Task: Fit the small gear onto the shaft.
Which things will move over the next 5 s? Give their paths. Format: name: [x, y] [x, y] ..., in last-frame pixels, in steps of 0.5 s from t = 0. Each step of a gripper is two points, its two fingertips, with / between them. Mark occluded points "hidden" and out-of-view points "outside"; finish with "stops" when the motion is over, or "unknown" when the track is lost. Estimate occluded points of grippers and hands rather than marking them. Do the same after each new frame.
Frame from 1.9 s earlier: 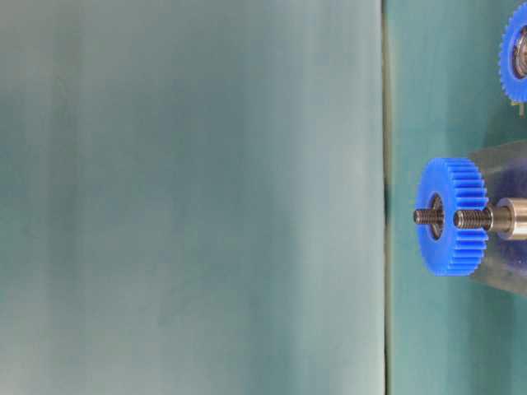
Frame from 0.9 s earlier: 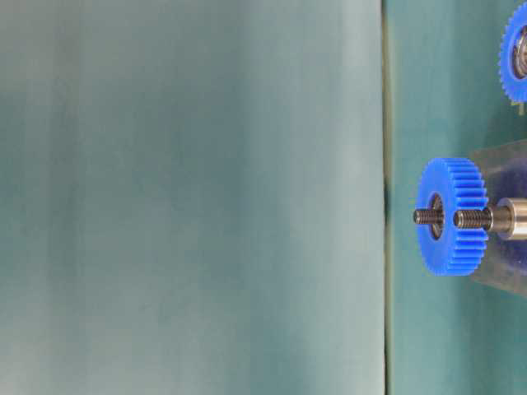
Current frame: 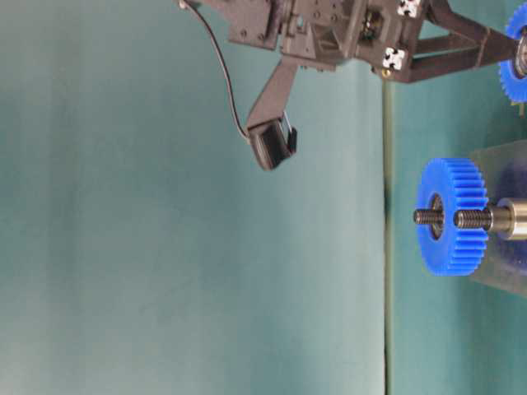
small blue gear: [523, 52] [523, 52] [515, 56] [476, 84] [469, 144] [462, 204] [467, 218] [475, 219] stops
robot's right gripper: [517, 57]/[482, 42] outside/[505, 40] outside/[518, 52] [448, 96]/[438, 88] [405, 212]/[399, 196] [445, 227]/[435, 210] [446, 228]/[436, 211] [451, 233]/[432, 205] [400, 231]/[400, 231] [443, 249]/[443, 249] [443, 211]/[443, 211]

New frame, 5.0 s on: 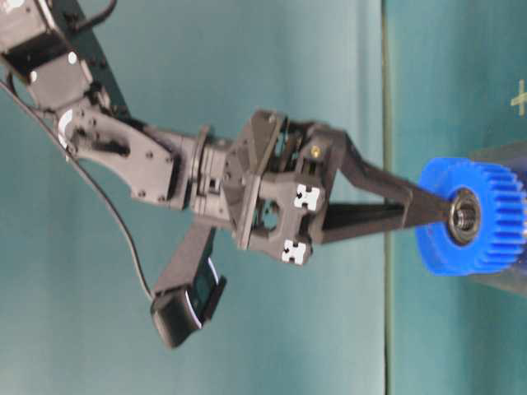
robot's right gripper: [443, 209]/[443, 209] [401, 244]/[401, 244] [429, 237]/[429, 237] [466, 149]/[466, 149] [395, 230]/[395, 229] [435, 218]/[435, 218] [428, 157]/[428, 157] [428, 244]/[428, 244] [449, 191]/[449, 191] [413, 177]/[413, 177] [439, 241]/[439, 240]

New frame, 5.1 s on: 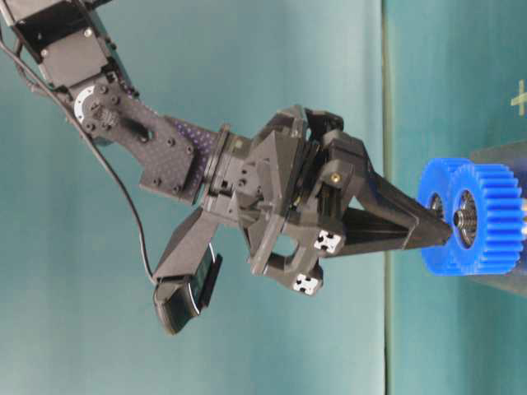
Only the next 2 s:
robot's right gripper: [442, 236]/[442, 236] [479, 151]/[479, 151] [413, 224]/[413, 224] [448, 199]/[448, 199] [402, 146]/[402, 146]

